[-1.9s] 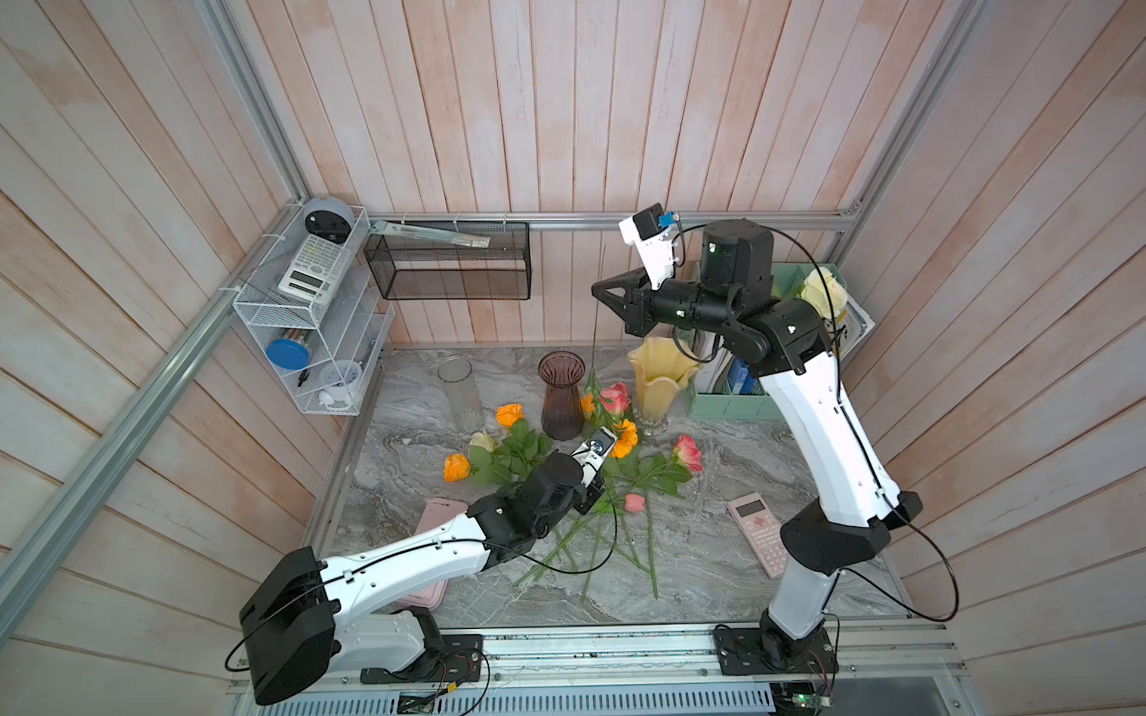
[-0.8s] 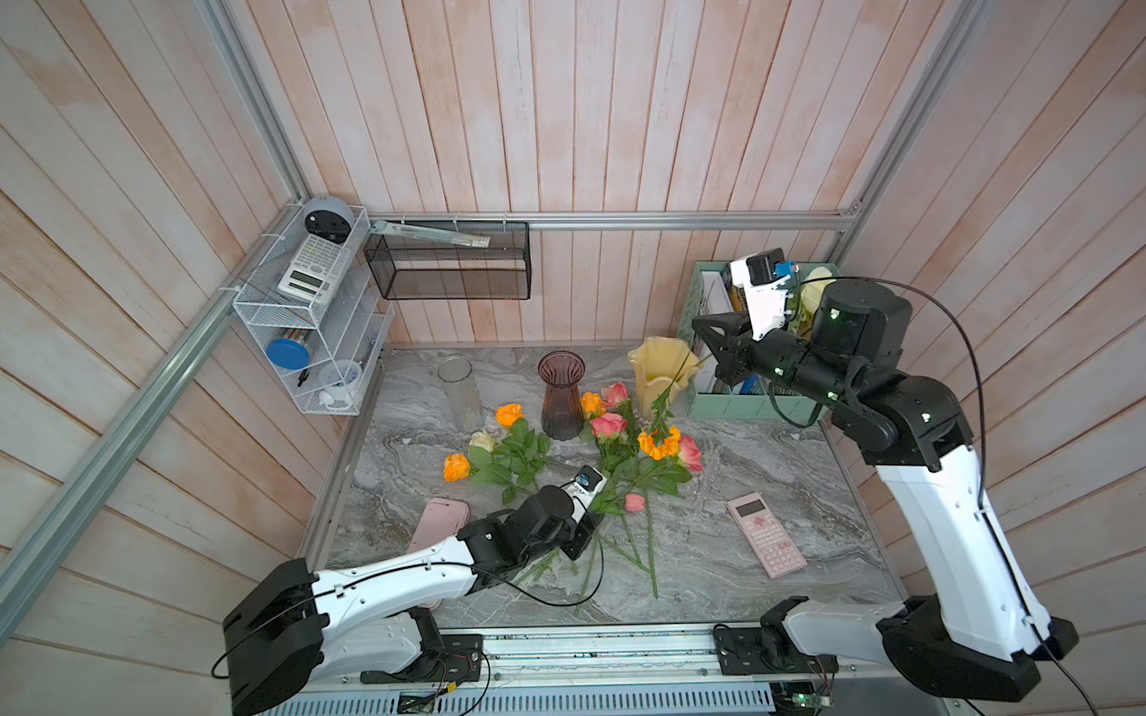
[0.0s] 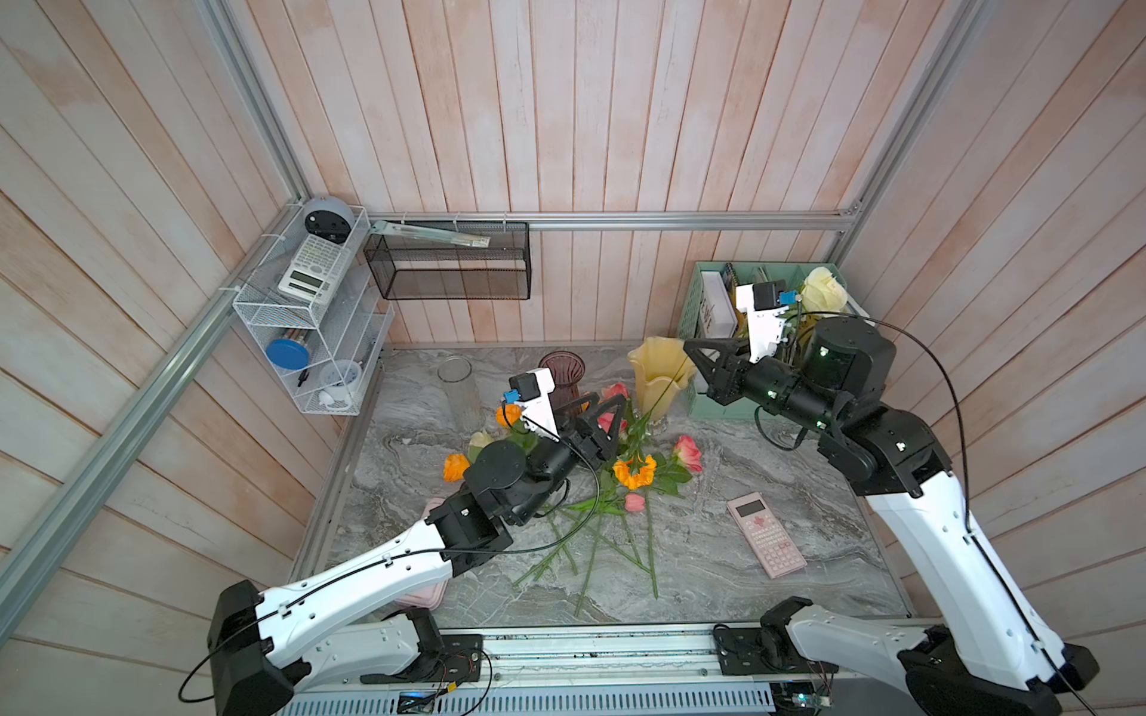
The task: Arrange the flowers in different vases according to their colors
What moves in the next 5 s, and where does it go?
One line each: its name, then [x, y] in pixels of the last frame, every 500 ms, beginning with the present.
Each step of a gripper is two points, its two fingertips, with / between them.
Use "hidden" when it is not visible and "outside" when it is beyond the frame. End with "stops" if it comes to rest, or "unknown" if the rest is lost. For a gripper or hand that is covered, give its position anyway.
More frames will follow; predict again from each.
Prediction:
orange marigold flower: [650, 428] [649, 424] [637, 414] [611, 400] [568, 360] [579, 364] [574, 366] [531, 350] [495, 304] [503, 268] [537, 271]
robot's left gripper: [597, 396]/[624, 399] [638, 393]/[637, 369] [659, 417]/[643, 381] [661, 402]/[644, 369] [639, 378]/[617, 348] [631, 368]/[611, 345] [621, 359]/[621, 359] [585, 343]/[584, 342] [553, 312]/[553, 311] [545, 327]/[547, 327] [543, 317]/[543, 317]
robot's right gripper: [684, 345]/[686, 344] [668, 343]/[669, 342] [661, 334]/[662, 334] [654, 349]/[656, 348] [658, 349]/[660, 348] [659, 357]/[661, 356] [658, 366]/[660, 365] [641, 392]/[670, 378] [660, 440]/[693, 426] [654, 467]/[685, 455] [649, 470]/[679, 459]

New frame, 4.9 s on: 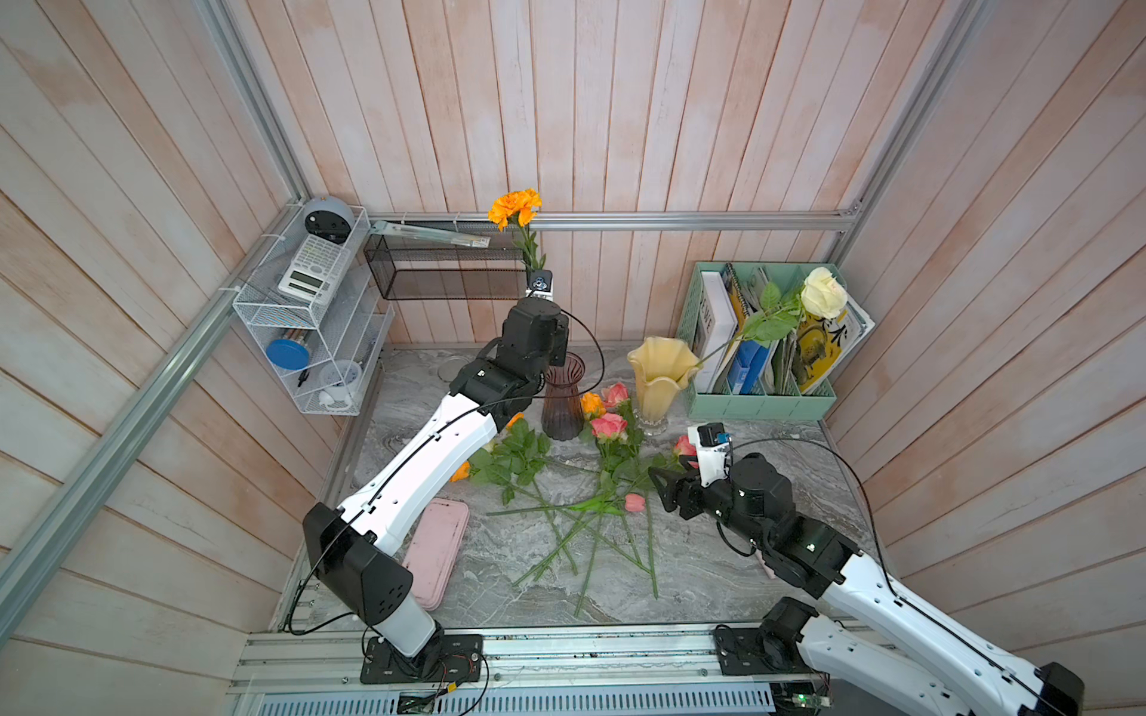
orange marigold flower: [534, 272] [552, 268] [568, 319] [581, 349] [589, 369] stops
pink rose: [602, 494] [602, 494] [602, 494] [602, 494] [602, 494] [602, 494] [602, 494] [603, 493] [605, 493] [605, 480] [603, 460]
robot's left gripper: [542, 320]/[543, 320] [553, 308]/[554, 308] [563, 349]/[564, 349] [552, 360]/[579, 368] [543, 394]/[587, 408] [592, 494]/[622, 512] [601, 522]/[626, 537] [598, 522]/[618, 532] [601, 521]/[607, 525] [599, 509]/[601, 510] [592, 502]/[594, 503]
robot's right gripper: [650, 469]/[680, 458] [650, 473]/[680, 463] [655, 476]/[685, 467] [660, 474]/[689, 465] [661, 476]/[690, 470] [672, 474]/[701, 477] stops

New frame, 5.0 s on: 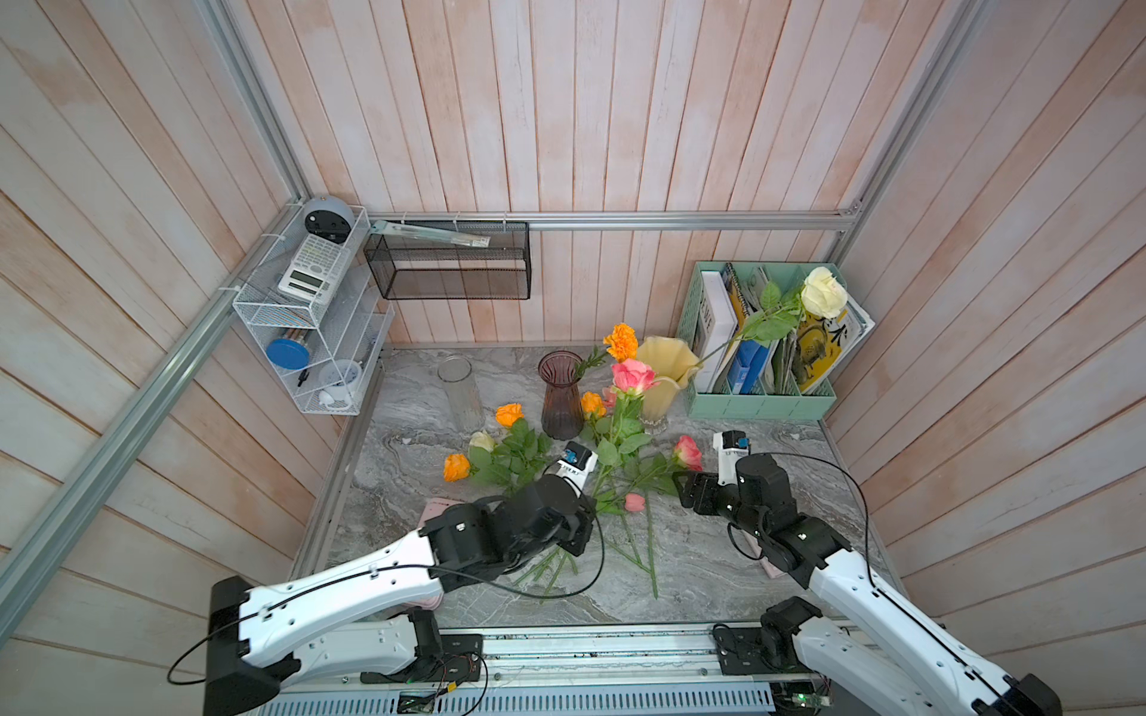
pink rose: [603, 460] [510, 353] [455, 281] [444, 251] [449, 276] [447, 322] [441, 332] stops
robot's left gripper: [592, 502]/[594, 503] [511, 393]/[513, 393] [465, 316]/[468, 316] [450, 291]/[452, 291] [454, 310]/[456, 309] [443, 348]/[478, 347] [452, 348]/[505, 348] [554, 436]/[597, 458] [577, 490]/[601, 518] [588, 502]/[602, 521] [591, 509]/[602, 523]
robot's right gripper: [674, 475]/[702, 478] [668, 477]/[696, 479] [666, 478]/[694, 479] [659, 477]/[687, 477] [654, 468]/[680, 468] [654, 465]/[680, 464] [658, 463]/[685, 462] [669, 489]/[697, 492] [676, 494]/[704, 497] stops

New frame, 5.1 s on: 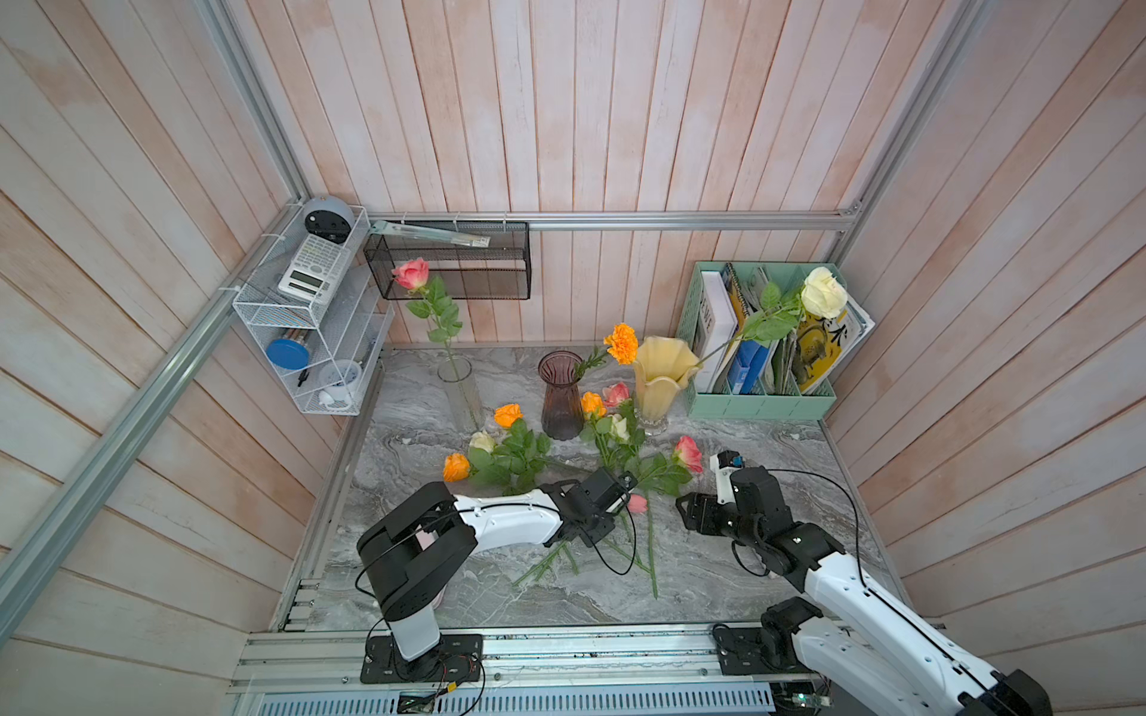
pink rose: [621, 498] [621, 501] [625, 486] [594, 387] [528, 274] [499, 220] [495, 217] [485, 258] [475, 301] [476, 311] [476, 311]
robot's left gripper: [593, 508]/[602, 522] [598, 516]/[602, 522] [600, 511]/[601, 512] [585, 457]/[587, 459] [466, 329]/[468, 330] [472, 283]/[474, 284] [476, 276]/[477, 276] [472, 319]/[474, 319] [438, 323]/[470, 326] [495, 355]/[533, 372] [563, 451]/[588, 470]
robot's right gripper: [677, 502]/[705, 505] [678, 503]/[706, 506] [679, 501]/[707, 504] [680, 501]/[708, 504] [675, 502]/[703, 505] [669, 496]/[697, 498] [663, 486]/[691, 488] [657, 482]/[684, 484] [661, 479]/[687, 480] [669, 484]/[696, 485] [673, 499]/[700, 503]

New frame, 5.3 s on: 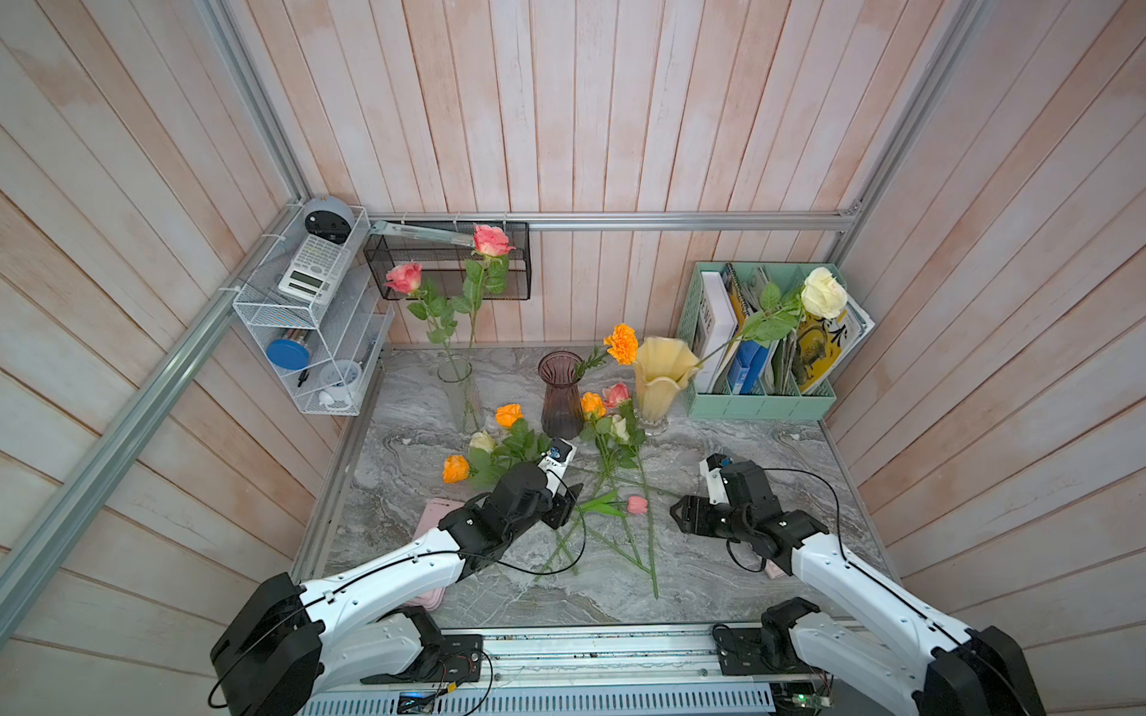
pink rose: [639, 476] [639, 476] [639, 476] [639, 476] [642, 472] [650, 464] [664, 451] [688, 470] [703, 402] [705, 245] [770, 158]
robot's left gripper: [556, 469]/[581, 486] [554, 493]/[579, 509] [548, 496]/[575, 511] stops
robot's right gripper: [671, 511]/[697, 515] [647, 470]/[671, 471] [638, 480]/[659, 480] [634, 476]/[648, 475] [639, 477]/[643, 476] [644, 456]/[648, 455] [660, 458]/[663, 457] [692, 489]/[695, 488] [703, 429]/[706, 428] [691, 287]/[695, 287] [726, 220]/[731, 220]

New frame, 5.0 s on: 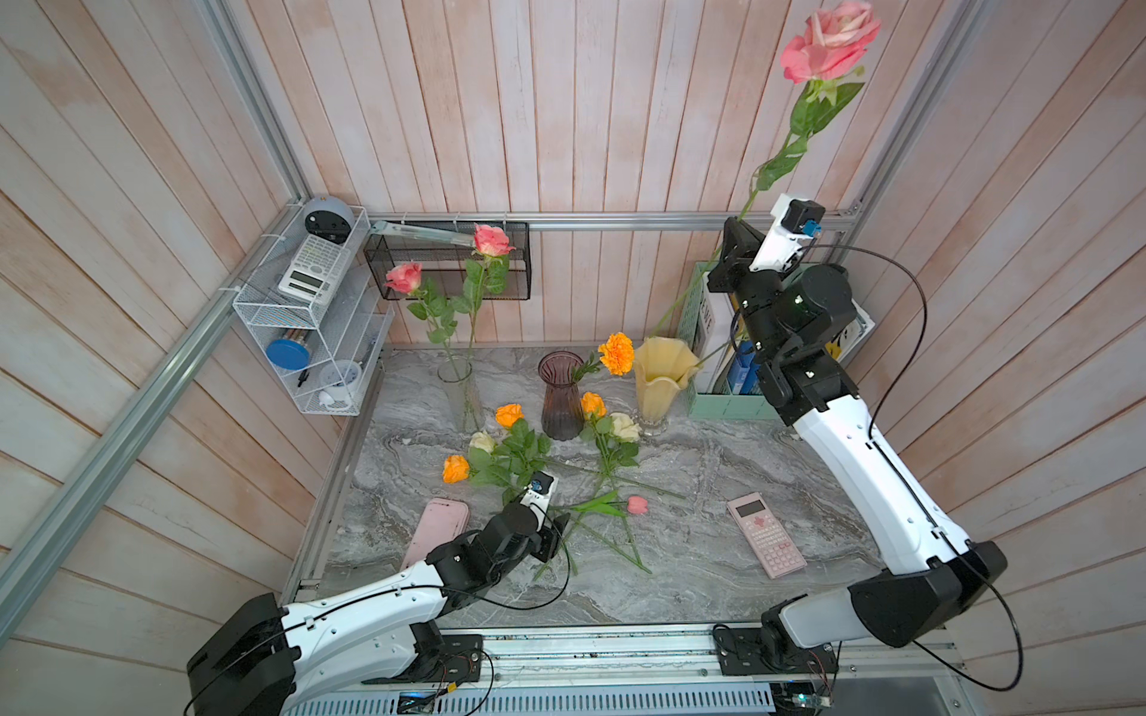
pink rose: [770, 158] [714, 136] [677, 149] [634, 166] [625, 182] [625, 190] [488, 169] [420, 183] [420, 226] [427, 264] [444, 324]
robot's left gripper: [542, 502]/[568, 516] [511, 418]/[555, 432] [525, 294]/[568, 320] [561, 280]/[595, 313] [582, 283]/[589, 291] [585, 289]/[587, 290] [478, 252]/[480, 253] [431, 258]/[433, 259] [438, 289]/[439, 289] [444, 309]/[445, 309] [439, 335]/[463, 336]
robot's right gripper: [726, 220]/[731, 220] [670, 196]/[674, 197] [634, 206]/[638, 206] [602, 227]/[605, 226] [589, 254]/[593, 252] [585, 262]/[604, 254] [611, 320]/[646, 302] [629, 354]/[664, 335] [628, 360]/[663, 342] [629, 367]/[663, 348] [638, 373]/[671, 354]

